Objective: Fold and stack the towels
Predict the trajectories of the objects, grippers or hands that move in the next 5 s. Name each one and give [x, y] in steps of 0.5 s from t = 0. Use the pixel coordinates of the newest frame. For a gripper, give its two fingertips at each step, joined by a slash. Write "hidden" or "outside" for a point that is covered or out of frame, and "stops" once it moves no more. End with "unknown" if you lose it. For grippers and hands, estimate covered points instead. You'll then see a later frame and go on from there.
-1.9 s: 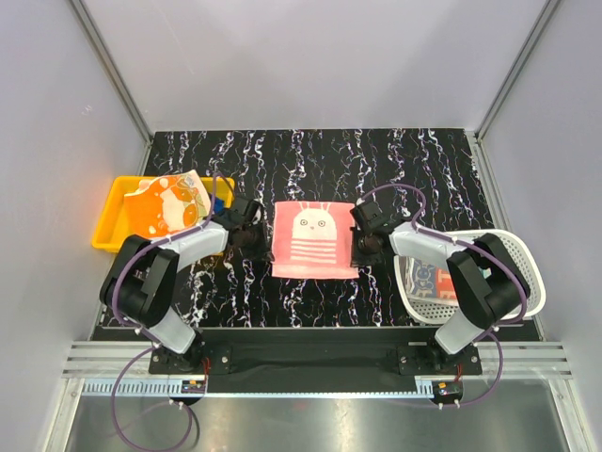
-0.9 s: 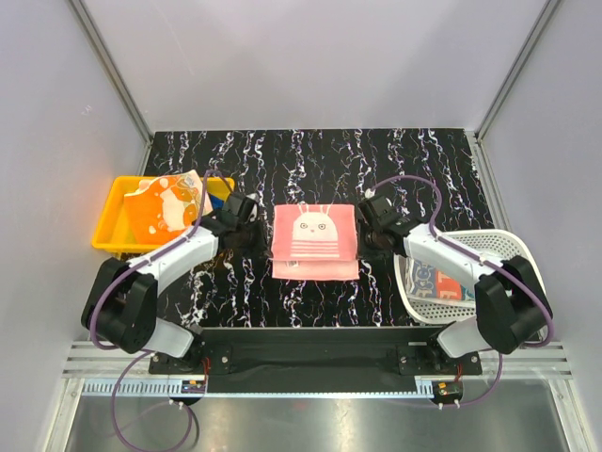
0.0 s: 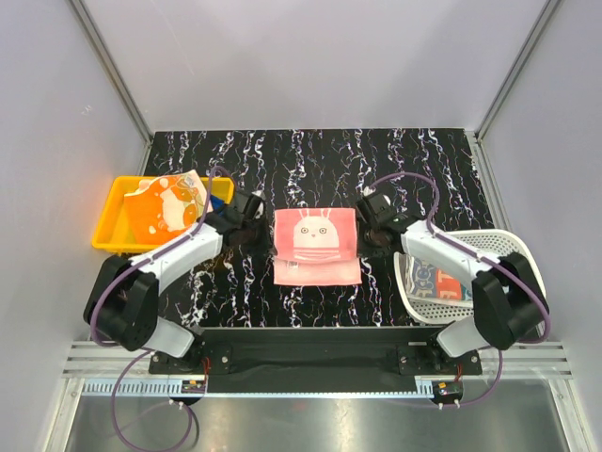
pink rabbit towel: [317, 247] [318, 250] [318, 252] [318, 252] [318, 252] [318, 252] [318, 251] [317, 241] [316, 230] [315, 233] [315, 238]
robot's left gripper: [275, 252]/[275, 252] [272, 256]/[272, 256] [277, 281]/[278, 280] [264, 247]/[278, 244] [266, 229]/[279, 226] [270, 222]/[279, 220] [278, 218]/[279, 218] [279, 206]/[279, 206] [277, 190]/[277, 190] [273, 213]/[273, 213] [272, 230]/[272, 230]
robot's right gripper: [359, 255]/[359, 255] [363, 257]/[363, 257] [361, 281]/[364, 282] [352, 245]/[369, 247] [353, 225]/[368, 227] [350, 217]/[361, 218] [353, 217]/[356, 217] [356, 210]/[356, 210] [358, 192]/[358, 192] [359, 218]/[359, 218] [356, 239]/[356, 239]

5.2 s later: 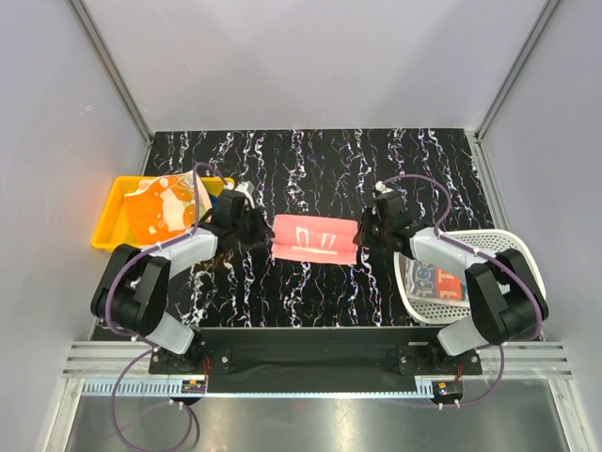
pink rabbit towel: [315, 239] [315, 239] [315, 239] [315, 240] [315, 241] [316, 241] [317, 243] [314, 247] [308, 252] stops
robot's left gripper: [272, 235]/[273, 234] [267, 224]/[273, 222] [271, 239]/[274, 238] [269, 248]/[269, 248] [264, 237]/[276, 234] [274, 244]/[281, 243] [274, 246]/[274, 246] [271, 253]/[271, 253] [258, 244]/[272, 244] [327, 249]/[346, 252] [334, 256]/[352, 257]
robot's right gripper: [354, 241]/[360, 242] [353, 231]/[363, 233] [354, 249]/[358, 249] [356, 254]/[356, 254] [357, 255]/[357, 255] [358, 257]/[358, 257] [358, 254]/[358, 254] [352, 270]/[352, 270] [356, 263]/[366, 265] [401, 223]/[414, 226] [414, 232]/[427, 235]

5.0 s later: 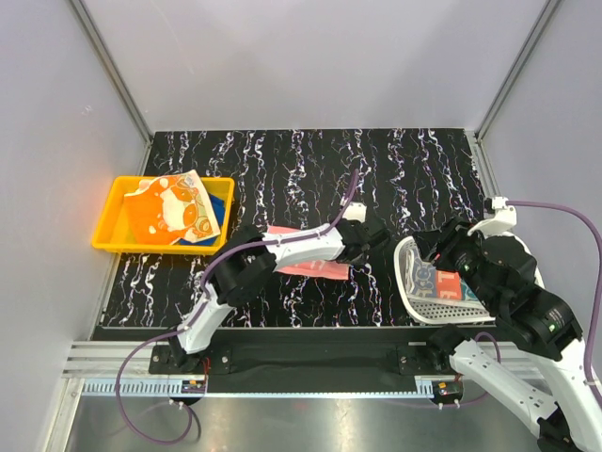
pink rabbit towel: [308, 252] [308, 253] [337, 262] [388, 272] [421, 273] [440, 273] [450, 274] [457, 275] stops
robot's left gripper: [334, 256]/[353, 257] [339, 256]/[340, 256] [355, 267]/[355, 267] [426, 261]/[426, 261] [467, 262]/[467, 262] [490, 263]/[490, 263] [492, 258]/[492, 258] [475, 264]/[491, 262] [358, 200]/[375, 195] [187, 202]/[204, 188] [190, 201]/[205, 192]
robot's right gripper: [413, 232]/[427, 235] [416, 234]/[429, 237] [427, 231]/[440, 234] [437, 224]/[450, 226] [471, 230]/[483, 230] [484, 244]/[495, 241] [482, 249]/[493, 246] [473, 250]/[484, 246] [424, 224]/[437, 224] [352, 226]/[364, 227] [348, 230]/[360, 230]

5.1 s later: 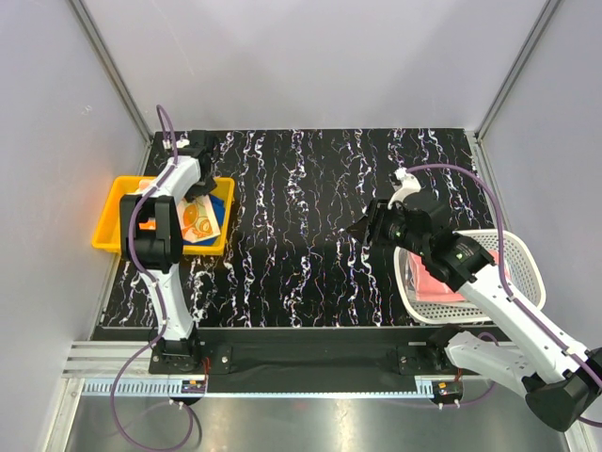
robot's left gripper: [191, 201]/[203, 194] [194, 195]/[194, 195] [195, 202]/[212, 195] [198, 204]/[203, 202] [194, 192]/[194, 192] [188, 167]/[188, 167] [176, 202]/[179, 201] [181, 202]/[186, 200] [181, 204]/[187, 200] [182, 204]/[182, 204] [170, 190]/[171, 190]
robot's right gripper: [347, 230]/[360, 230] [347, 233]/[359, 233] [348, 236]/[360, 235] [349, 237]/[362, 237] [349, 238]/[362, 238] [346, 240]/[358, 240] [346, 241]/[358, 242] [346, 243]/[357, 243] stops

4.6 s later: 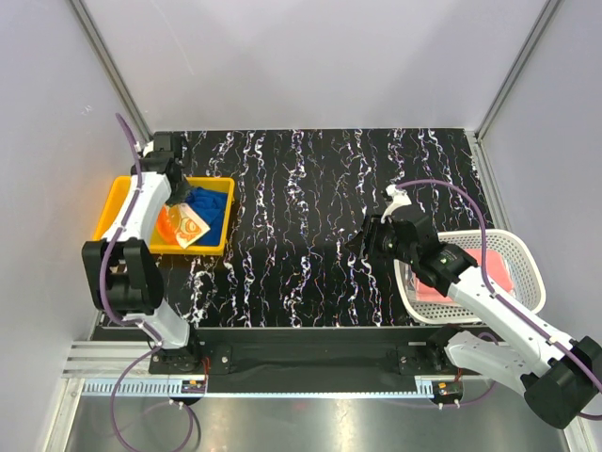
orange fox towel: [174, 219] [173, 209] [181, 168] [274, 197] [315, 289] [325, 306] [325, 306] [325, 306] [325, 305] [322, 296] [310, 258]
robot's left gripper: [179, 201]/[179, 201] [168, 185]/[168, 185] [166, 114]/[166, 114] [325, 196]/[325, 196] [362, 357]/[364, 359] [306, 288]/[325, 287] [240, 255]/[255, 244] [239, 255]/[251, 247] [249, 244]/[252, 242] [261, 220]/[261, 220] [271, 174]/[271, 174]
robot's right gripper: [346, 246]/[358, 246] [346, 246]/[358, 247] [348, 235]/[360, 236] [381, 193]/[398, 196] [373, 210]/[390, 211] [334, 216]/[350, 215] [309, 207]/[323, 204] [309, 213]/[321, 210] [313, 213]/[321, 211] [322, 211]/[323, 211] [343, 182]/[343, 182]

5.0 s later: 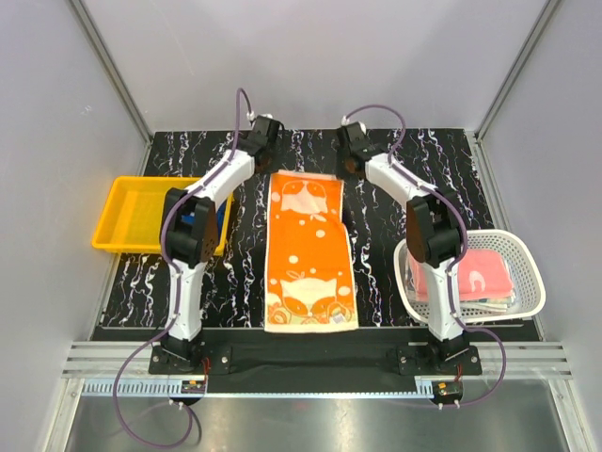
orange fox towel: [309, 254] [302, 228] [302, 233] [302, 242] [302, 249] [302, 252] [302, 253] stops
robot's left gripper: [272, 170]/[272, 170] [266, 141]/[266, 141] [265, 172]/[265, 172] [264, 210]/[264, 210] [262, 229]/[263, 229] [261, 248]/[261, 248] [261, 252]/[261, 252] [260, 258]/[260, 258] [257, 264]/[258, 264] [260, 275]/[263, 275] [255, 271]/[264, 271]
robot's right gripper: [343, 177]/[343, 177] [342, 145]/[342, 145] [345, 167]/[345, 167] [346, 207]/[346, 207] [345, 236]/[345, 236] [344, 247]/[344, 247] [345, 252]/[345, 252] [345, 257]/[345, 257] [343, 259]/[343, 259] [346, 270]/[346, 270] [344, 269]/[353, 269]

